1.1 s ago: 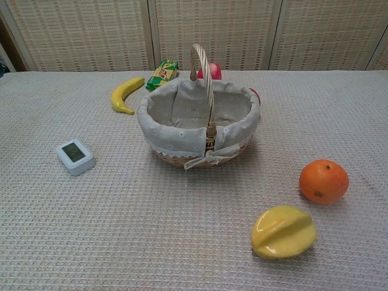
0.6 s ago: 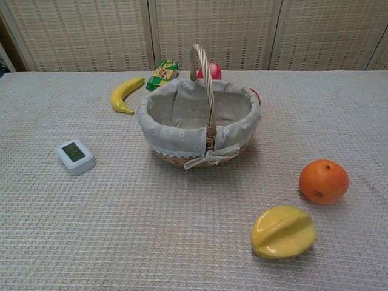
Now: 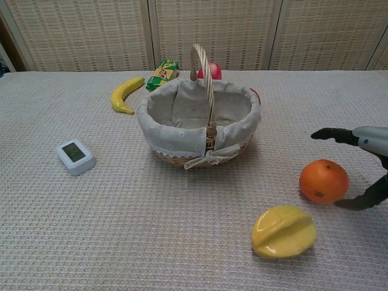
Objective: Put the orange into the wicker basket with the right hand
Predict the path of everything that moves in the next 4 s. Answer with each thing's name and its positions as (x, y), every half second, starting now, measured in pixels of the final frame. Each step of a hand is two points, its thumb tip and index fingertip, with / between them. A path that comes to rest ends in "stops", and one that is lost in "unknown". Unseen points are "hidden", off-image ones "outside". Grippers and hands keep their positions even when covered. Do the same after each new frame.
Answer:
orange: (324, 181) (324, 181) (324, 182) (327, 159) (311, 94) (257, 62) (225, 82) (219, 103) (195, 135)
right robot hand: (335, 204)/(312, 136) (328, 214)/(307, 149) (324, 207)/(309, 159) (308, 173)/(303, 147) (287, 100)/(289, 79) (234, 66)/(240, 45) (203, 87)/(209, 66) (213, 85)/(218, 68) (214, 83)/(224, 67)

